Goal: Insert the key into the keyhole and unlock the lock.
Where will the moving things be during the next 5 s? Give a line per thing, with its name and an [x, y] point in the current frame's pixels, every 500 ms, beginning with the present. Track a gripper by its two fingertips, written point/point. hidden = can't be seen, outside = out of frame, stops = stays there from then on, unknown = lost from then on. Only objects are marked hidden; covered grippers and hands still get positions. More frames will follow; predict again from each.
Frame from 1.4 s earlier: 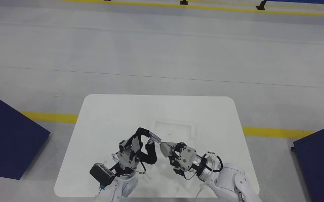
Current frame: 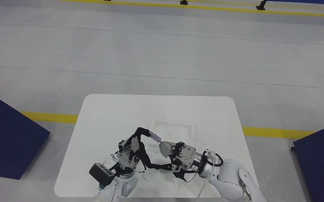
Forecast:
black fabric-covered chain lock: [146, 151] [146, 152] [143, 148] [135, 140] [127, 132] [123, 129] [125, 133] [128, 137] [125, 138] stops
small metal key: hidden [156, 141] [149, 134] [140, 124] [130, 114] [126, 112] [129, 120] [132, 127] [127, 123] [123, 122] [123, 122]
robot's left gripper: [134, 135]/[135, 135] [133, 134]/[134, 135] [126, 129]/[126, 130] [111, 118]/[112, 118] [105, 105]/[106, 105] [109, 100]/[109, 100] [117, 107]/[118, 107] [124, 117]/[125, 117] [126, 129]/[127, 130] [120, 125]/[127, 136] [112, 109]/[131, 133]
robot's right gripper: [160, 141]/[160, 142] [169, 132]/[156, 154] [187, 126]/[167, 153] [200, 126]/[178, 148] [204, 124]/[180, 146] stops

